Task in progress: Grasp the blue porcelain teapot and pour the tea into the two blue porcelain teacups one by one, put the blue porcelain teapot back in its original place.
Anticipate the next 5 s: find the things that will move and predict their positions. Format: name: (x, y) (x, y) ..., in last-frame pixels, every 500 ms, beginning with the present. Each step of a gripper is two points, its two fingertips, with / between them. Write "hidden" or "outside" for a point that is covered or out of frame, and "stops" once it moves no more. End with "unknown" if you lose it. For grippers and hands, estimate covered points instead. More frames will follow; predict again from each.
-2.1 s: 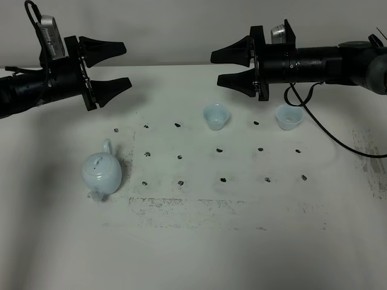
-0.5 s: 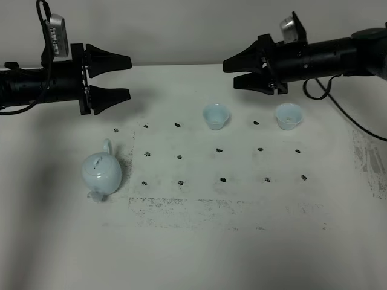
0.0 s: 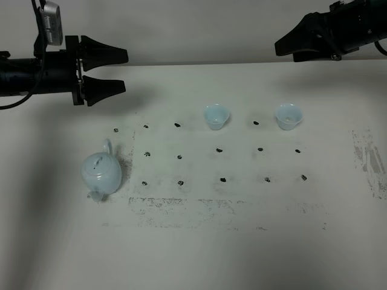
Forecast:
left gripper: (128, 57)/(125, 86) (117, 66)/(112, 92) (117, 68)/(111, 94) (117, 69)/(110, 94) (117, 70)/(110, 93) (117, 70)/(110, 93) (115, 73)/(106, 93) (131, 91)/(120, 107) (159, 113)/(149, 127) (160, 104)/(143, 117) (154, 121)/(136, 131)
right gripper: (275, 50)/(293, 57) (324, 40)/(340, 42) outside outside outside outside outside outside outside outside outside

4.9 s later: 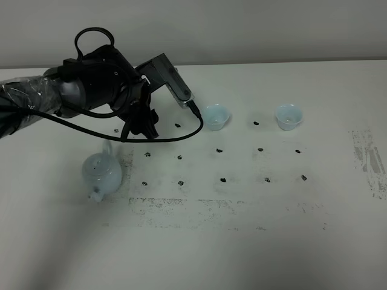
blue porcelain teapot: (102, 172) (101, 172) (100, 172) (99, 173) (96, 174) (95, 175) (94, 175) (95, 175) (95, 175) (94, 175) (91, 177)
left gripper: (156, 120)/(138, 130) (141, 127)/(125, 137) (127, 133)/(112, 143) (112, 140)/(99, 148) (97, 147)/(83, 153) (88, 149)/(76, 154) (81, 144)/(69, 150) (71, 138)/(60, 146) (69, 138)/(58, 147) (74, 149)/(63, 158) (70, 162)/(58, 169)

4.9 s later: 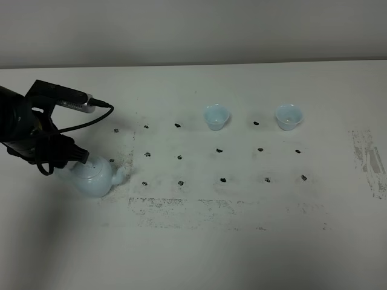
left gripper: (71, 159)/(60, 167) (62, 172)/(47, 179) (67, 179)/(54, 187) (66, 182)/(53, 191) (63, 186)/(51, 196) (57, 188)/(45, 198) (55, 191)/(45, 201) (57, 194)/(52, 205) (63, 193)/(61, 206) (65, 192)/(66, 205) (65, 193)/(68, 206)

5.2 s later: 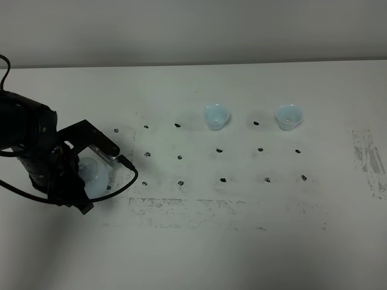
blue porcelain teapot: (88, 178) (88, 178) (88, 177) (89, 177) (89, 176) (89, 176) (90, 177) (90, 177) (93, 169) (92, 157) (101, 129)
left gripper: (65, 193)/(69, 205) (65, 193)/(70, 205) (66, 193)/(70, 203) (67, 193)/(71, 202) (67, 193)/(71, 200) (67, 194)/(71, 199) (68, 195)/(71, 199) (68, 194)/(71, 198) (70, 185)/(73, 189) (69, 173)/(72, 177) (78, 141)/(80, 145)

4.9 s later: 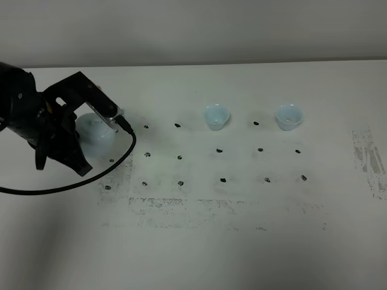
blue porcelain teapot: (95, 134) (118, 113) (141, 92) (171, 79) (200, 73) (221, 72) (238, 72) (247, 77) (254, 80) (262, 79) (263, 82)
left gripper: (72, 147)/(75, 152) (95, 120)/(97, 125) (118, 92)/(119, 98) (148, 76)/(149, 81) (178, 68)/(179, 73) (200, 68)/(200, 73) (217, 66)/(216, 72) (226, 70)/(225, 75) (234, 72)/(232, 77) (242, 69)/(240, 75) (246, 69)/(242, 74)

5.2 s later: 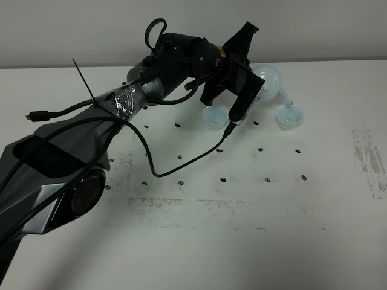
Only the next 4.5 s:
blue porcelain teapot: (264, 83) (263, 83) (262, 82) (261, 80) (261, 78) (263, 76) stops
left gripper: (247, 69)/(243, 74) (248, 68)/(244, 72) (248, 66)/(244, 70) (248, 65)/(244, 69) (249, 62)/(244, 66) (250, 61)/(246, 65) stops

